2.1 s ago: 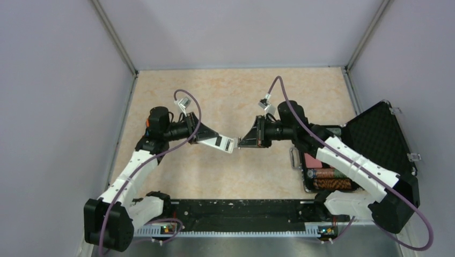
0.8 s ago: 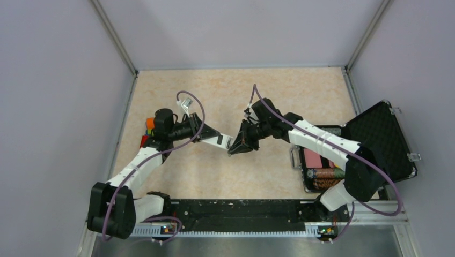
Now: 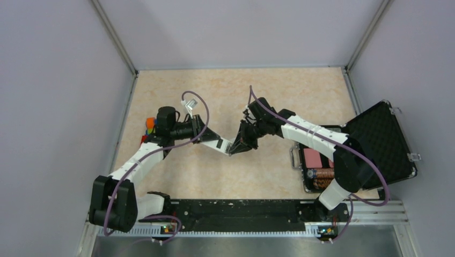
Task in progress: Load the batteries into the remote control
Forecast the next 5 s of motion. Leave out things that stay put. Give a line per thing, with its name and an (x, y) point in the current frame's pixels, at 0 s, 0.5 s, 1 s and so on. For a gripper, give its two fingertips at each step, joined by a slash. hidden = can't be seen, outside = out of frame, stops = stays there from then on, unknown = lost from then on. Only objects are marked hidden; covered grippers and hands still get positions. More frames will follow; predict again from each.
robot's right gripper: (231, 152)/(231, 152) (230, 152)/(231, 153) (228, 149)/(232, 152) (232, 146)/(238, 150) (231, 140)/(248, 142) (228, 159)/(242, 150) (227, 158)/(239, 149) (230, 159)/(238, 153) stops

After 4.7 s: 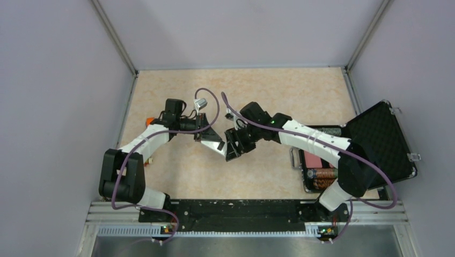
robot's right gripper: (227, 159)/(236, 154) (229, 157)/(236, 153) (231, 157)/(235, 154) (230, 158)/(233, 157) (229, 158)/(232, 157) (228, 157)/(231, 157) (225, 154)/(228, 155) (223, 153)/(228, 154) (220, 147)/(224, 146) (221, 150)/(223, 150) (219, 147)/(219, 147)

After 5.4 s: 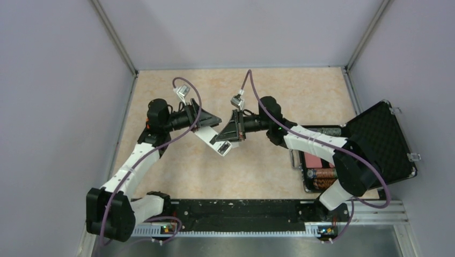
white remote control: (213, 140) (213, 133) (215, 125) (215, 124) (216, 123) (217, 125) (217, 126) (217, 128) (217, 127) (217, 125) (213, 122)
small dark battery: (224, 148) (222, 142) (221, 135) (221, 134) (222, 135) hidden hidden hidden hidden hidden (218, 134)
robot's right gripper: (216, 139)/(216, 140) (217, 130)/(217, 130) (216, 125)/(216, 126) (214, 125)/(215, 127) (214, 134)/(222, 140) (215, 137)/(223, 141) (215, 140)/(223, 143) (216, 142)/(221, 143) (217, 142)/(219, 143) (216, 137)/(221, 140) (222, 137)/(225, 139)

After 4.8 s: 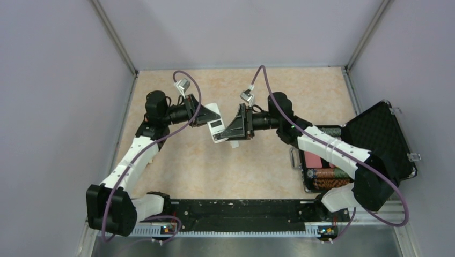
white remote control: (215, 123) (208, 119) (187, 128) (181, 133) (180, 132) (179, 131) (173, 127) (170, 125) stops
small dark battery: (220, 136) (215, 132) (197, 136) (194, 139) (193, 138) (192, 137) (186, 132) (183, 130) stops
robot's left gripper: (219, 117)/(220, 116) (210, 113)/(211, 112) (184, 123)/(187, 121) (179, 129)/(181, 127) (178, 128)/(179, 126) (177, 127)/(178, 125) (170, 124)/(172, 122) (166, 121)/(168, 119) (164, 121)/(166, 118) (168, 118)/(170, 116) (168, 118)/(169, 116)
robot's right gripper: (221, 135)/(225, 138) (225, 137)/(231, 139) (242, 142)/(243, 142) (243, 148)/(243, 148) (236, 146)/(236, 146) (227, 145)/(235, 142) (235, 144)/(240, 134) (234, 145)/(236, 134) (233, 142)/(233, 137) (233, 145)/(233, 141) (223, 146)/(225, 140)

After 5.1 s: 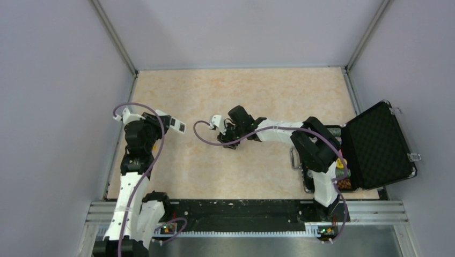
white remote control: (170, 122) (168, 122) (168, 123) (169, 124) (176, 126) (184, 132) stops
small dark battery: (182, 128) (180, 128) (180, 129) (181, 130) (187, 132) (195, 139) (194, 140) stops
robot's left gripper: (167, 119)/(169, 116) (164, 119)/(166, 116) (165, 120)/(167, 118) (166, 120)/(168, 118) (175, 122)/(177, 120) (183, 127)/(185, 126) (181, 127)/(183, 126) stops
robot's right gripper: (224, 146)/(226, 139) (226, 144)/(230, 130) (226, 142)/(229, 130) (227, 141)/(229, 132) (231, 142)/(233, 135) (229, 132)/(237, 124) (233, 140)/(243, 129) (231, 138)/(238, 130) (230, 139)/(238, 130) (233, 139)/(240, 130) (234, 138)/(239, 132)

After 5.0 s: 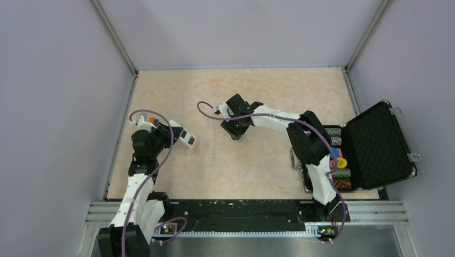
white remote control: (181, 133) (187, 131) (201, 129) (206, 128) stops
small dark battery: (191, 141) (196, 139) (210, 139) (214, 138) hidden hidden hidden hidden hidden hidden hidden
small white battery cover: (235, 135) (235, 138) (220, 138) (217, 140) (214, 140) stops
robot's left gripper: (179, 129)/(181, 128) (185, 126)/(187, 125) (201, 123)/(203, 123) stops
robot's right gripper: (234, 138)/(239, 132) (235, 143)/(240, 137) (220, 140)/(225, 132) (217, 142)/(223, 134) (218, 146)/(223, 138) (217, 144)/(222, 136) stops

